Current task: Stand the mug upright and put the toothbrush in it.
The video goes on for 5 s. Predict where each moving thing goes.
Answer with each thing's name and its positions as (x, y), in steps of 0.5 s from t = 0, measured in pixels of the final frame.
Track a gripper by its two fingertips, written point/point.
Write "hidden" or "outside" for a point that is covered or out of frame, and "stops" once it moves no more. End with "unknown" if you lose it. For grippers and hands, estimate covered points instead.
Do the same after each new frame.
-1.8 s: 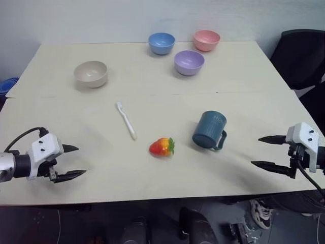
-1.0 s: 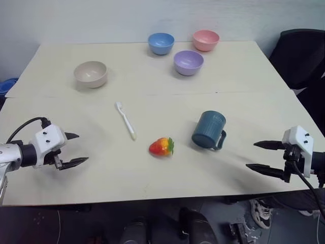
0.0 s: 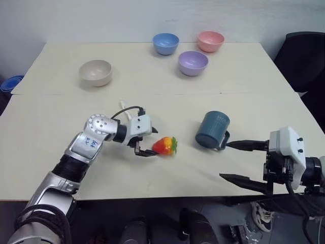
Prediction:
red and yellow toy strawberry: (163, 146) (166, 146) (118, 138) (56, 137) (49, 140) (46, 143) hidden hidden hidden hidden hidden
teal mug: (210, 130) (210, 130) (210, 130) (210, 130) (210, 130) (210, 130) (207, 129) (203, 128) (201, 129) (184, 127) (179, 122)
left gripper: (158, 133)/(159, 154) (168, 136)/(169, 154) (116, 132)/(125, 145) (49, 134)/(67, 140) (36, 134)/(59, 142) (85, 115)/(97, 134) (114, 123)/(121, 146) (143, 132)/(144, 158) (147, 130)/(147, 156) (131, 122)/(138, 145) (125, 116)/(136, 139)
right gripper: (225, 144)/(219, 174) (226, 142)/(218, 172) (216, 135)/(210, 165) (203, 127)/(201, 158) (211, 129)/(207, 155) (244, 118)/(230, 129) (230, 123)/(220, 135) (217, 127)/(211, 141) (213, 128)/(211, 139) (188, 110)/(190, 120) (190, 99)/(187, 108)

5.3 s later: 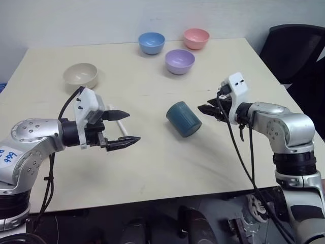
red and yellow toy strawberry: hidden hidden hidden hidden (33, 153) (33, 153) (33, 153) hidden (47, 142) stops
teal mug: (184, 119) (174, 126) (168, 120) (162, 112) (155, 104) (159, 118) (165, 125) (173, 125) stops
white toothbrush: (120, 123) (120, 123) (119, 123) (117, 124) (115, 125) (115, 125) (119, 123) (126, 120) (126, 120) (127, 120) (128, 107)
left gripper: (130, 115)/(141, 138) (136, 113)/(145, 137) (130, 111)/(141, 133) (122, 107)/(135, 129) (114, 104)/(129, 124) (121, 107)/(134, 127) (120, 109)/(134, 123) (109, 111)/(126, 111) (118, 117)/(131, 114) (123, 120)/(134, 116) (126, 106)/(130, 105)
right gripper: (207, 101)/(198, 107) (186, 118)/(184, 121) (182, 113)/(181, 116) (176, 105)/(175, 109) (170, 98)/(169, 101) (179, 111)/(171, 119) (194, 119)/(182, 132) (215, 117)/(203, 137) (221, 100)/(210, 128) (216, 84)/(202, 115) (220, 95)/(206, 122)

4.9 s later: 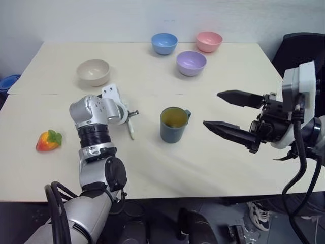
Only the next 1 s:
white toothbrush: (128, 120) (128, 53) (183, 62)
left gripper: (125, 120)/(130, 118) (127, 49)/(131, 52) (184, 60)/(187, 63)
right gripper: (217, 95)/(203, 122) (235, 95)/(218, 121) (247, 98)/(227, 121)

